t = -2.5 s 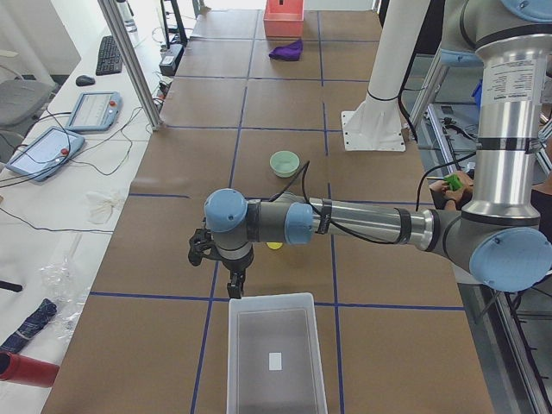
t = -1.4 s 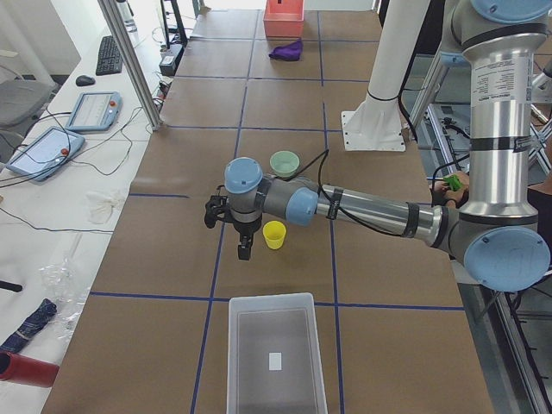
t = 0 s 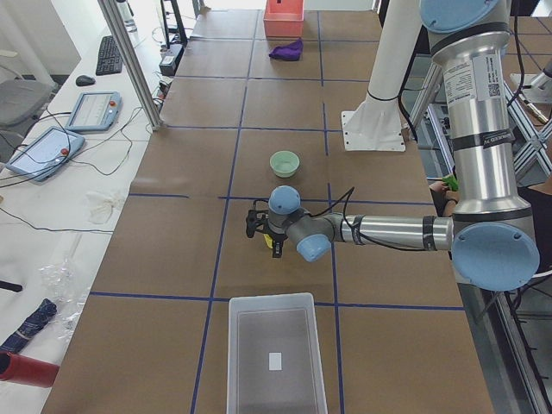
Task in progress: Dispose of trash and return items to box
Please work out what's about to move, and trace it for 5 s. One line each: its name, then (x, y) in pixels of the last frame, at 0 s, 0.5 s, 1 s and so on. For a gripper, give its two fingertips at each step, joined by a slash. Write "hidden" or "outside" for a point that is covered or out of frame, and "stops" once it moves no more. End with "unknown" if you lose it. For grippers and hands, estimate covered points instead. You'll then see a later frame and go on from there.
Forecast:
yellow cup: (274, 235) (274, 235) (260, 231) (243, 227) (231, 232) (224, 246) (221, 271) (222, 300) (238, 312) (253, 324) (262, 330)
purple cloth: (286, 51) (286, 51) (286, 51) (286, 51) (286, 51) (286, 51) (286, 51) (284, 47) (283, 31) (282, 15) (283, 4)
robot's left gripper: (275, 255)/(277, 234) (275, 243)/(275, 242) (273, 232)/(273, 231) (241, 235)/(242, 234) (226, 239)/(227, 238) (217, 253)/(218, 252) (211, 283)/(211, 282) (213, 309)/(214, 308) (227, 329)/(227, 328) (248, 343)/(248, 342) (263, 334)/(263, 333)
robot's right gripper: (280, 6)/(281, 1) (278, 5)/outside (279, 9)/(279, 4) (278, 24)/(279, 18) (280, 44)/(281, 37) (284, 55)/(284, 48) (284, 57)/(284, 52) (282, 52)/(282, 52) (279, 33)/(279, 33) (278, 4)/(278, 3) outside

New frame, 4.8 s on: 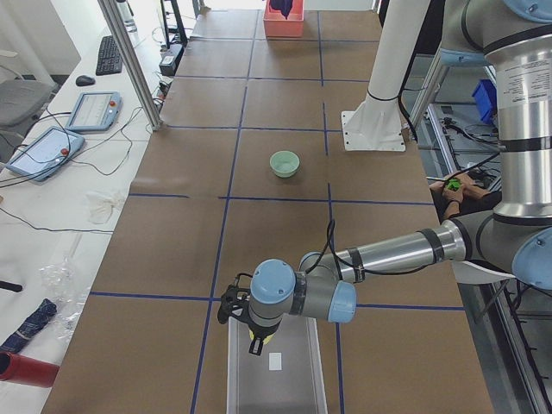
yellow cup: (262, 330) hidden hidden (272, 323) stops
purple cloth: (281, 6) (286, 2) (289, 1) (292, 1) (290, 4) (287, 10) (286, 14) stops
robot's left gripper: (258, 341)/(259, 339) (268, 331)/(268, 330) (265, 335)/(270, 323) (244, 320)/(257, 291) (216, 284)/(231, 255) (196, 256)/(210, 229) (206, 223)/(216, 198) (229, 204)/(234, 181) (252, 188)/(255, 166) (265, 177)/(266, 157) (280, 178)/(279, 160)
robot's right gripper: outside outside outside outside outside outside (284, 0)/outside (278, 4)/outside (272, 8)/(273, 3) (265, 11)/(265, 5) (267, 12)/(267, 7)

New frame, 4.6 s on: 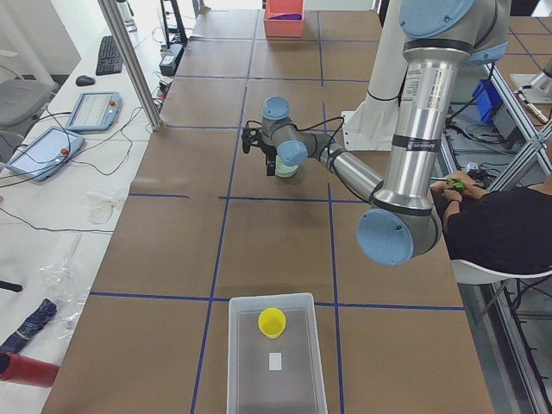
light green bowl: (285, 164) (285, 164) (285, 164) (279, 160) (268, 154) (257, 149) (238, 171) (241, 228) (252, 299) (263, 370) (265, 386)
robot's left gripper: (269, 176)/(269, 156) (284, 180)/(283, 162) (287, 181)/(286, 168) (286, 174)/(286, 174) (277, 163)/(277, 163) (255, 163)/(255, 162) (233, 183)/(233, 182) (215, 241)/(215, 240) (223, 330)/(223, 329) (255, 387)/(255, 386) (260, 399)/(260, 397)
robot's right gripper: (265, 11)/(265, 6) (267, 12)/(267, 7) (267, 12)/(267, 7) (267, 12)/(267, 6) (267, 12)/(268, 6) (271, 12)/(272, 6) stops

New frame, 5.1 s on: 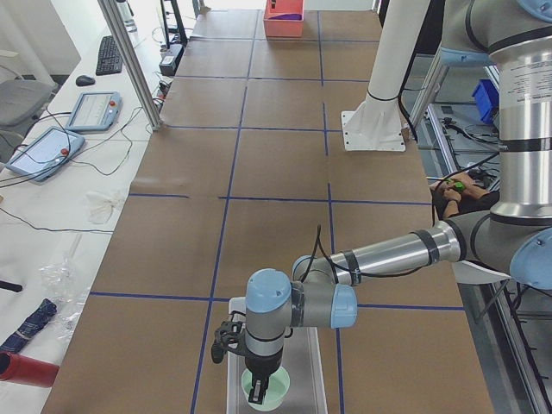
robot's left gripper: (259, 400)/(260, 396) (251, 394)/(259, 359) (241, 346)/(248, 313) (236, 300)/(243, 269) (235, 291)/(241, 260) (239, 298)/(246, 267) (242, 305)/(249, 274) (241, 304)/(248, 274) (239, 302)/(246, 272) stops

